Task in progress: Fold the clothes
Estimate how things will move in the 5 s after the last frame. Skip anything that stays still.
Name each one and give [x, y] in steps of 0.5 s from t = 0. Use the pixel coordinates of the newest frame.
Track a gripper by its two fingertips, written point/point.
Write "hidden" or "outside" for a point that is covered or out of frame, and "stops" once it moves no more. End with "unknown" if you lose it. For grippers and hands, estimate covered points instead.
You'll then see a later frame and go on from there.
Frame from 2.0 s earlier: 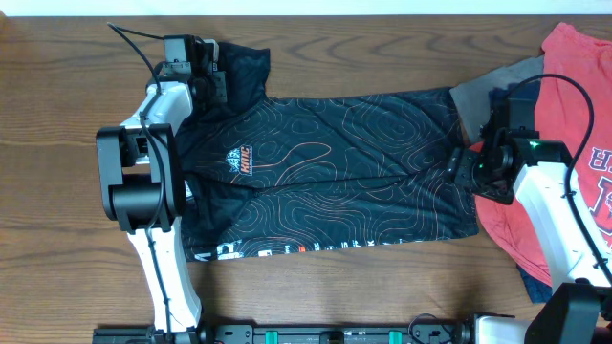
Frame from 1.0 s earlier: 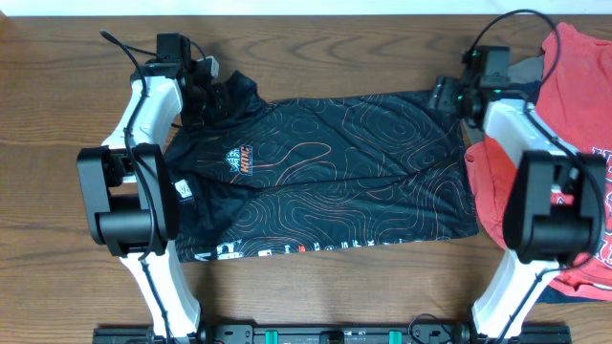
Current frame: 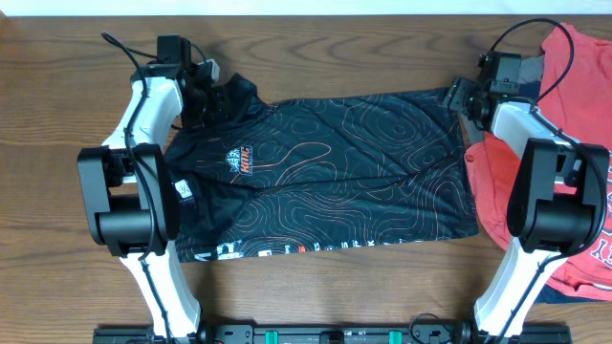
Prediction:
black patterned jersey: [318, 172] [318, 172] [318, 172] [318, 172] [318, 172] [318, 172] [315, 185] [314, 198] [314, 207] stops
robot's left gripper: [227, 118]/[228, 118] [227, 119]/[228, 119] [227, 119]/[228, 119] [227, 119]/[228, 119] [227, 119]/[228, 119] [227, 120]/[228, 119] [213, 131]/[214, 130] [199, 181]/[200, 181] [190, 218]/[191, 218] [179, 240]/[201, 233] [190, 221]/[210, 213]
robot's right gripper: [448, 91]/[475, 101] [429, 93]/[452, 101] [418, 96]/[445, 101] [437, 90]/[466, 97] [435, 88]/[463, 95] [442, 93]/[443, 93] [446, 110]/[446, 110] [460, 157]/[460, 157] [469, 181]/[469, 181] [466, 189]/[477, 191] [461, 191]/[480, 194]

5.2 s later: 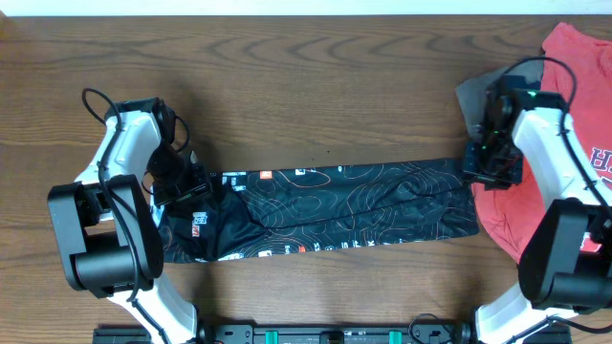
black patterned jersey: [314, 210] [314, 210] [314, 210] [314, 210] [314, 210] [314, 210] [314, 210] [314, 210] [310, 211] [301, 211] [283, 212]
robot's left gripper: [195, 218]/[215, 209] [204, 206]/[222, 197] [203, 199]/[221, 191] stops
robot's right gripper: [469, 183]/[485, 187] [475, 196]/[476, 197] [504, 193]/[511, 197] [495, 198]/[510, 208] [469, 191]/[487, 202] [451, 193]/[472, 201] [451, 194]/[469, 200] [463, 195]/[466, 196] [453, 201]/[453, 201] [438, 185]/[438, 185] [372, 192]/[372, 192]

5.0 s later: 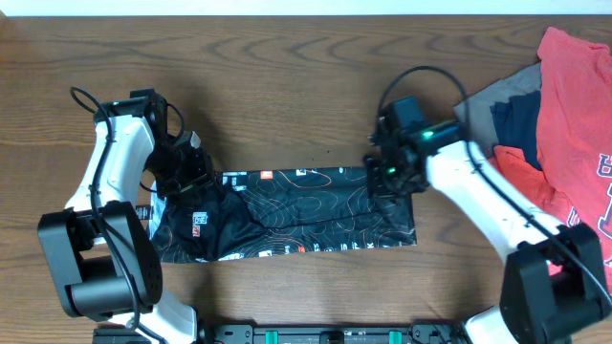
black patterned jersey: [283, 212] [280, 212] [277, 213] [274, 213] [274, 213] [274, 213] [274, 213] [274, 213] [274, 213] [271, 213] [269, 213]
robot's right gripper: [372, 192]/[372, 192] [342, 201]/[342, 201] [319, 207]/[328, 205] [344, 213]/[364, 209] [351, 213]/[370, 210] [332, 230]/[337, 228] [309, 193]/[325, 186] [311, 184]/[329, 176] [315, 190]/[318, 189] [305, 171]/[305, 171] [296, 180]/[320, 169]

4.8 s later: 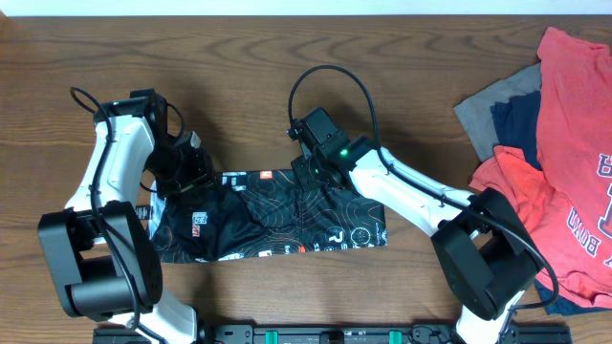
robot's left gripper: [203, 200]/[222, 191] [203, 201]/[222, 191] [202, 200]/[222, 191] [202, 200]/[222, 191] [202, 200]/[222, 191] [202, 200]/[222, 191] [202, 200]/[222, 191] [172, 206]/[204, 194] [136, 206]/[183, 196] [126, 211]/[172, 205] [164, 216]/[187, 213]
robot's right gripper: [299, 172]/[310, 168] [300, 189]/[322, 180] [287, 227]/[307, 215] [304, 228]/[306, 227] [301, 236]/[301, 236] [298, 243]/[298, 243] [285, 246]/[298, 239] [327, 215]/[352, 208] [379, 197]/[413, 197] [387, 194]/[424, 195] [388, 198]/[425, 199]

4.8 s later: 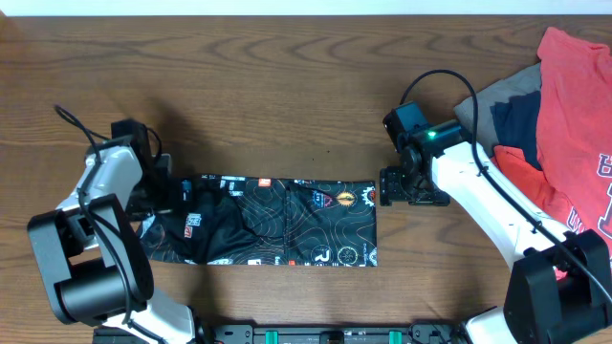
black patterned jersey: [260, 221] [258, 221] [226, 205] [224, 205] [221, 204] stops
robot's left gripper: [150, 218]/[188, 213] [179, 211]/[180, 211] [147, 175]/[148, 174] [124, 158]/[157, 155] [99, 162]/[140, 155] [110, 169]/[146, 161] [122, 172]/[139, 168] [130, 170]/[131, 170] [109, 174]/[140, 164] [111, 178]/[146, 171] [102, 179]/[137, 172]
robot's right gripper: [388, 199]/[425, 199] [389, 197]/[426, 198] [396, 193]/[433, 196] [399, 200]/[436, 202] [400, 201]/[437, 204] [402, 206]/[439, 208] [403, 206]/[440, 207] [404, 206]/[441, 208] [404, 206]/[441, 208] [405, 209]/[443, 210] [406, 211]/[445, 211]

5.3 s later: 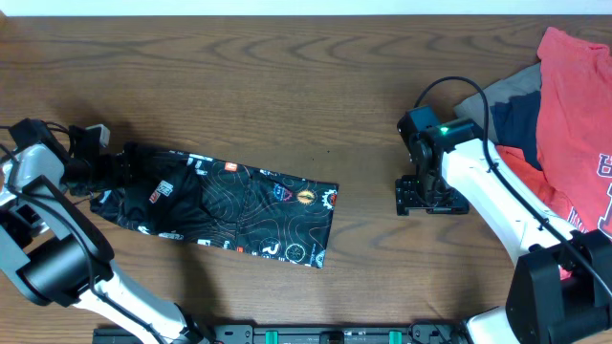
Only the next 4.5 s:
black patterned jersey: [217, 204] [217, 204] [212, 205] [203, 203] [216, 205] [233, 210] [241, 212] [249, 214] [256, 217] [262, 220]
robot's left gripper: [110, 180]/[139, 174] [127, 179]/[131, 178] [130, 178]/[131, 178] [110, 159]/[111, 159] [192, 176]/[193, 176] [242, 185]/[243, 185] [260, 196]/[261, 196] [245, 192]/[246, 192] [267, 192]/[268, 192] [276, 196]/[289, 197]
robot's right gripper: [407, 212]/[446, 212] [409, 211]/[448, 211] [410, 211]/[448, 211] [420, 206]/[459, 210] [427, 204]/[467, 209] stops

